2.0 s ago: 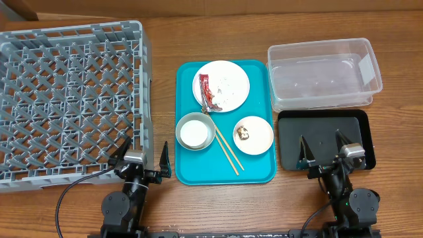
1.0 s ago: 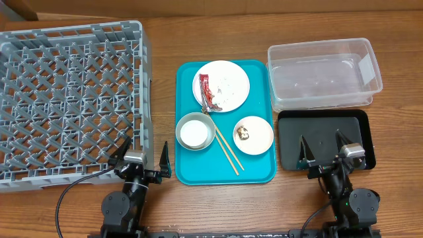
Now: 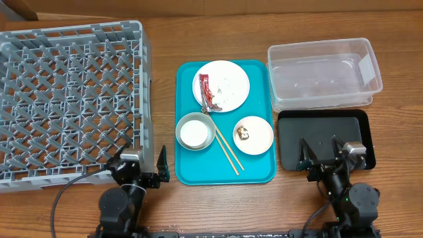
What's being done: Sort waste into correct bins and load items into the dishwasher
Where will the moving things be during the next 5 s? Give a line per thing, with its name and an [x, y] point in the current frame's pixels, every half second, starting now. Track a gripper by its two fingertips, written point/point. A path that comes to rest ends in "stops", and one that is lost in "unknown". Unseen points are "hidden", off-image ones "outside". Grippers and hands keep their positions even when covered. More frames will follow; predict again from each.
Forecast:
crumpled white napkin: [223, 91] [223, 91] [223, 91] [223, 91] [223, 93] hidden [278, 32] [288, 78] [291, 90] stops
red wrapper: [208, 93] [208, 93] [208, 93] [208, 93] [208, 93] [208, 93] [208, 93] [208, 93] [208, 93] [208, 93] [233, 88]
robot's left gripper: [129, 144]/[164, 146] [123, 141]/[159, 141] [133, 141]/[167, 142] [104, 152]/[137, 141] [106, 148]/[138, 136] stops
robot's right gripper: [301, 139]/[332, 137] [302, 120]/[335, 120] [287, 91]/[317, 90] [235, 85]/[266, 76] [219, 82]/[243, 78] [225, 98]/[227, 98] [264, 55]/[267, 55] [272, 62]/[300, 67] [205, 81]/[230, 76] [202, 101]/[220, 95] [221, 102]/[221, 102]

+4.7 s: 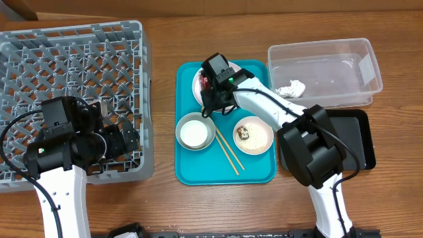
red wrapper: [208, 92] [249, 86] [291, 80] [296, 79] stops
pale pink bowl: [253, 136] [253, 136] [253, 136] [253, 136] [253, 136] [253, 136] [253, 136] [254, 137] [264, 134] [280, 127] [296, 127]
white rice: [254, 137] [254, 137] [254, 137] [254, 137] [254, 137] [254, 137] [254, 137] [255, 138] [264, 136] [282, 132] [302, 140]
brown food scrap: [243, 133] [243, 133] [243, 133] [243, 133] [243, 133] [243, 133] hidden hidden hidden hidden [297, 127]
robot's right gripper: [207, 103]/[217, 100] [235, 82]/[235, 82] [299, 66]/[301, 67] [294, 69]/[308, 74] [300, 94]/[315, 97] [237, 139]/[250, 132] [227, 149]/[238, 144] [237, 150]/[240, 149] [242, 142]/[242, 142] [268, 116]/[268, 116] [293, 119]/[293, 119]

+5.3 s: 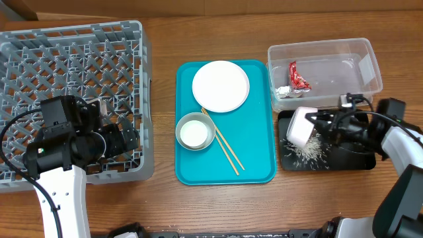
pale pink bowl: [301, 126] [322, 124] [324, 127] [309, 138] [284, 131] [256, 114] [252, 121] stops
white cup: [194, 133] [194, 133] [194, 133] [194, 133] [194, 133] [194, 133] [194, 133] [203, 120] [213, 107] [222, 94] [230, 92]
robot's left gripper: [105, 146]/[137, 134] [105, 146]/[137, 134] [105, 146]/[137, 134] [105, 146]/[137, 134] [105, 146]/[137, 134] [105, 146]/[137, 134] [105, 146]/[137, 134] [105, 146]/[137, 134] [105, 146]/[137, 134] [130, 127]/[160, 122] [196, 99]/[219, 112]
robot's right gripper: [306, 117]/[306, 117] [335, 112]/[335, 112] [339, 112]/[339, 112] [317, 125]/[317, 125] [273, 132]/[273, 132] [241, 122]/[241, 122] [231, 134]/[242, 130] [203, 123]/[217, 115] [207, 136]/[209, 135] [235, 91]/[236, 91] [250, 91]/[251, 91]

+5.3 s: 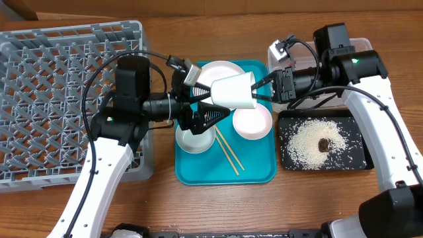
white cup: [234, 91] [235, 93] [228, 99] [214, 100] [184, 104] [94, 133] [84, 139] [88, 141] hidden [88, 141] [88, 141]
robot's left gripper: [215, 93]/[228, 113] [225, 95]/[229, 117] [233, 93]/[235, 120] [233, 98]/[236, 115] [175, 110]/[188, 112] [86, 140]/[101, 129] [76, 143]/[90, 132] [73, 148]/[100, 126] [135, 105]/[167, 101] [203, 131]/[223, 138] [211, 141]/[211, 141]
robot's right gripper: [247, 95]/[247, 95] [246, 96]/[246, 96] [238, 104]/[238, 104] [236, 106]/[238, 106] [284, 105]/[296, 106] [320, 104]/[337, 109] [321, 106]/[338, 111] [320, 106]/[340, 111] [317, 105]/[342, 112] stops

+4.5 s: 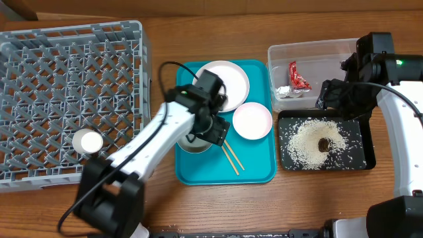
pale pink bowl: [252, 121] [252, 121] [252, 121] [252, 121] [252, 121] [252, 121] [252, 121] [252, 121] [252, 121] [252, 121] [230, 104]
grey bowl: [195, 134] [195, 130] [159, 108] [114, 81] [117, 85] [105, 97] [102, 106] stops
pair of wooden chopsticks: [222, 141] [222, 141] [222, 141] [222, 141] [222, 141] [222, 141] [222, 141] [222, 141] [222, 141] [222, 141] [212, 148]
robot's left gripper: [203, 131]/[223, 138] [211, 141]/[211, 141] [177, 84]/[177, 84] [122, 79]/[122, 79] [126, 86]/[126, 86] [106, 106]/[108, 103] [94, 117]/[100, 102] [151, 87]/[173, 93] [236, 112]/[259, 131] [244, 137]/[251, 143] [246, 119]/[246, 119]
robot's right gripper: [317, 106]/[342, 113] [317, 107]/[342, 114] [317, 107]/[342, 114] [317, 107]/[342, 114] [317, 107]/[342, 115] [317, 107]/[342, 115] [317, 108]/[342, 115] [331, 117]/[364, 129] [340, 115]/[376, 132] stops

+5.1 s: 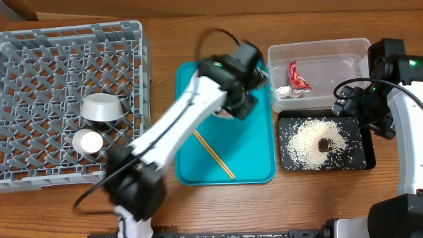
pale pink bowl: [226, 100] [178, 80] [129, 60] [111, 54] [107, 60] [98, 67] hidden hidden [93, 77] stops
robot's left gripper: [243, 108]/[243, 108] [168, 60]/[169, 60] [127, 53]/[127, 53] [109, 55]/[109, 55] [105, 62]/[105, 61] [78, 88]/[78, 76] [109, 87]/[131, 77] [143, 123]/[180, 112] [190, 141]/[224, 129] [199, 157]/[226, 145] [204, 159]/[217, 153]

